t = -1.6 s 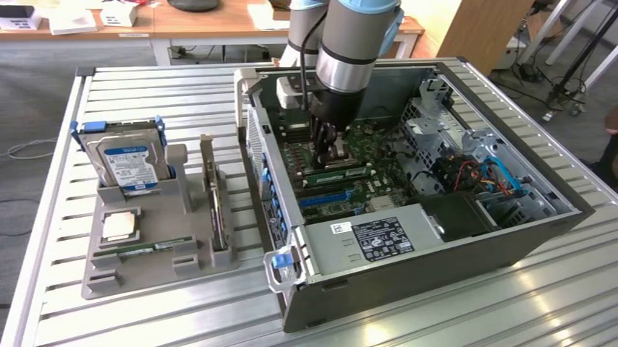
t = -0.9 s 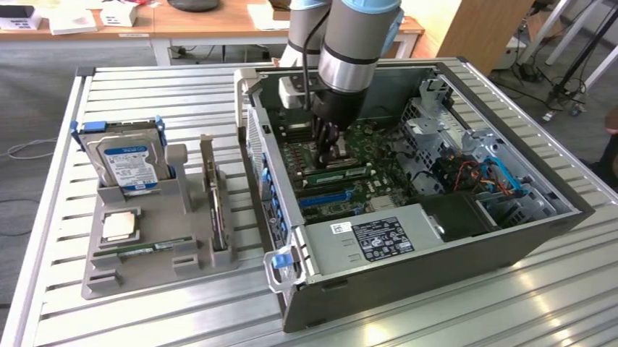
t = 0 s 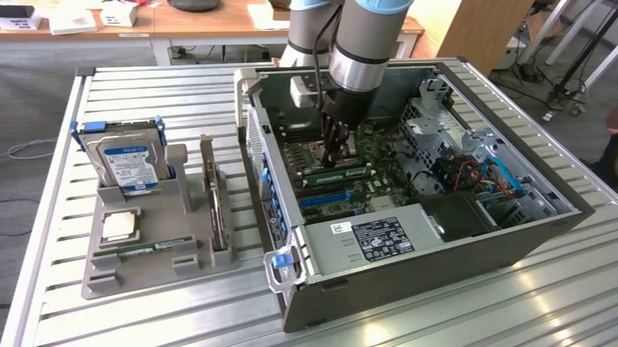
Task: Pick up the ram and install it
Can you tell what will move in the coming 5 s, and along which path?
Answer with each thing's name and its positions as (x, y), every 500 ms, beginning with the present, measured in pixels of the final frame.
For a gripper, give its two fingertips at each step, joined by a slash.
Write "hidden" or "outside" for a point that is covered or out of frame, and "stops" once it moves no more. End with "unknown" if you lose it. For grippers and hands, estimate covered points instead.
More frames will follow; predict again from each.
gripper: (328, 165)/(328, 166) (333, 165)/(333, 165) (338, 164)/(338, 164) (343, 163)/(343, 163) (348, 163)/(348, 163) stops

